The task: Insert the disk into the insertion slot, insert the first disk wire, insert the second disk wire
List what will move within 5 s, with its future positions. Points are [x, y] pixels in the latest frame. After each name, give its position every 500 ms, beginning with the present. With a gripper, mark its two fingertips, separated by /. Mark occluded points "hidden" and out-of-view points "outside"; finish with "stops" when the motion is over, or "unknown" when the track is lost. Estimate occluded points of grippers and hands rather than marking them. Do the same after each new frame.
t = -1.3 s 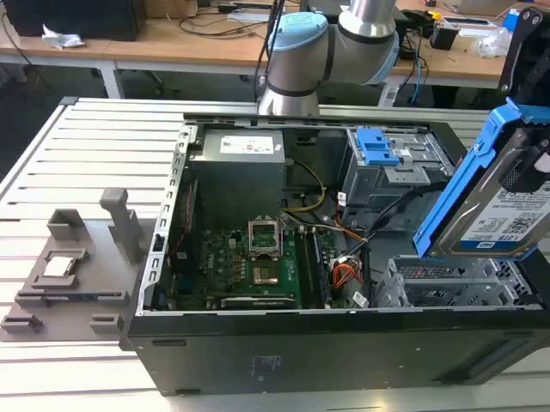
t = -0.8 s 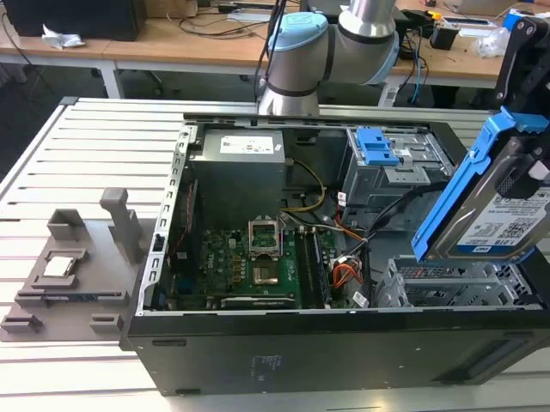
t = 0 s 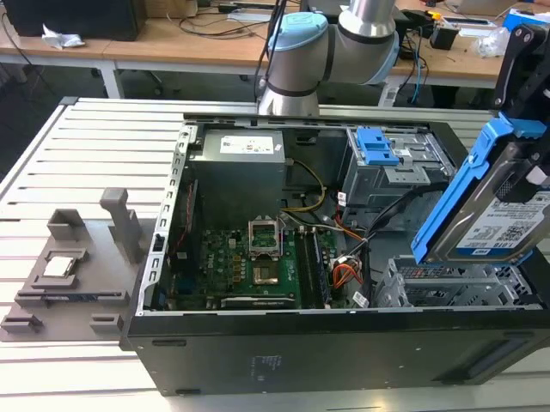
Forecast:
hard disk in blue caddy: [503, 194] [500, 194] [498, 194] [496, 195] [493, 195] [491, 197] [489, 200] [487, 203] [485, 207] [483, 211] [480, 215]
gripper: [496, 168]/[512, 190] [491, 161]/[507, 182] [490, 161]/[505, 182] [487, 166]/[502, 187] [484, 170]/[499, 191] [482, 173]/[497, 194] [481, 175]/[495, 196] [479, 178]/[493, 199] [477, 182]/[490, 203] [477, 185]/[490, 206] [473, 191]/[487, 211]

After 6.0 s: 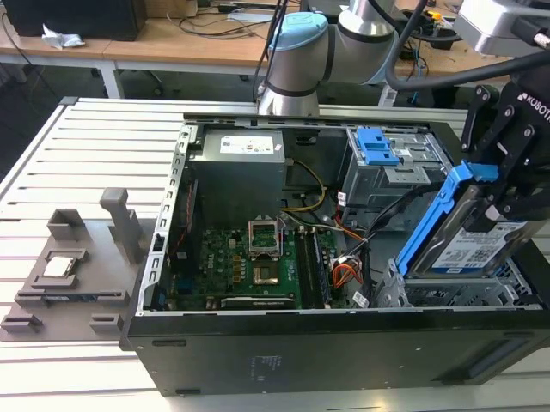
hard disk in blue caddy: [474, 224] [472, 229] [470, 234] [467, 239] [465, 242] [463, 245] [463, 245] [449, 264] [434, 284] stops
gripper: [467, 200]/[479, 221] [464, 205]/[476, 226] [461, 209]/[473, 230] [458, 214]/[470, 234] [456, 217]/[467, 238] [454, 220]/[465, 241] [454, 220]/[465, 241] [453, 217]/[467, 244] [454, 220]/[465, 242] [459, 230]/[459, 231] [459, 231]/[459, 231]

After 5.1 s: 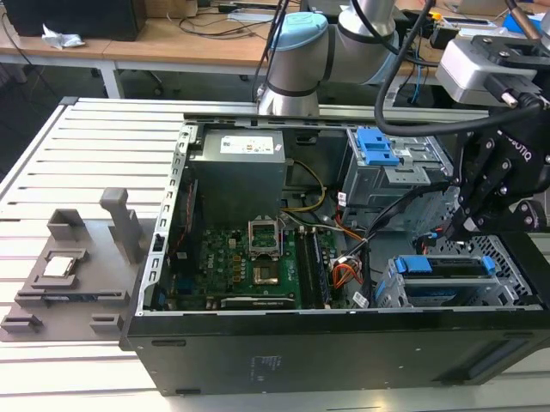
gripper: [459, 231]/[459, 231] [465, 229]/[465, 230] [463, 236]/[463, 236] [460, 241]/[461, 241] [457, 245]/[457, 246] [462, 247]/[462, 247] [465, 247]/[466, 248] [465, 247]/[466, 248] [466, 247]/[466, 248] [464, 245]/[467, 250] [460, 235]/[473, 259]

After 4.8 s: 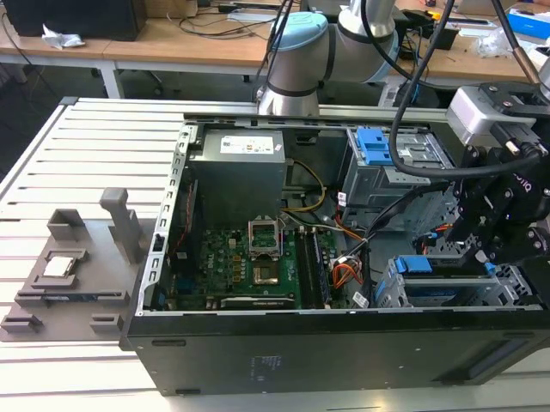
gripper: [461, 239]/[470, 256] [460, 235]/[473, 259] [458, 236]/[476, 260] [458, 237]/[476, 260] [458, 233]/[476, 257] [456, 223]/[474, 245] [455, 218]/[473, 239] [456, 216]/[473, 236] [460, 215]/[479, 235] [470, 215]/[490, 236] [480, 216]/[500, 236]

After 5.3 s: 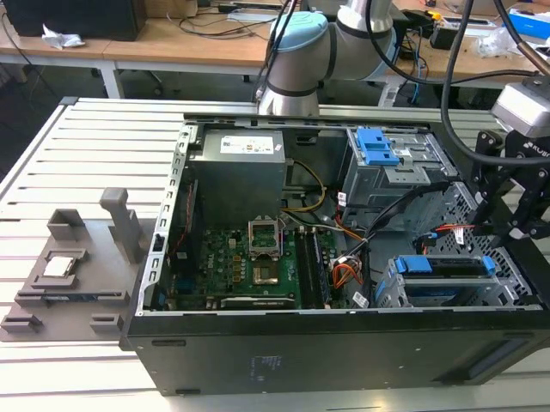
multicoloured power wire with black connector: [458, 229] [460, 231] [460, 232] [459, 231] [455, 229] [449, 232] [443, 235] [441, 235] stops
gripper: [481, 217]/[501, 237] [481, 218]/[501, 238] [489, 227]/[493, 231] [491, 225]/[495, 229] [486, 223]/[490, 227] [472, 226]/[476, 230] [470, 232]/[474, 236] [465, 235]/[469, 239] stops

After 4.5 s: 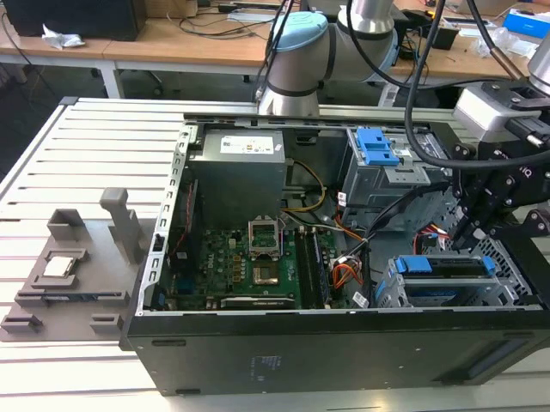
gripper: [465, 234]/[468, 239] [464, 234]/[467, 238] [463, 233]/[465, 238] [462, 233]/[464, 237] [464, 236]/[466, 241] [466, 241]/[468, 246] [468, 244]/[470, 248] stops

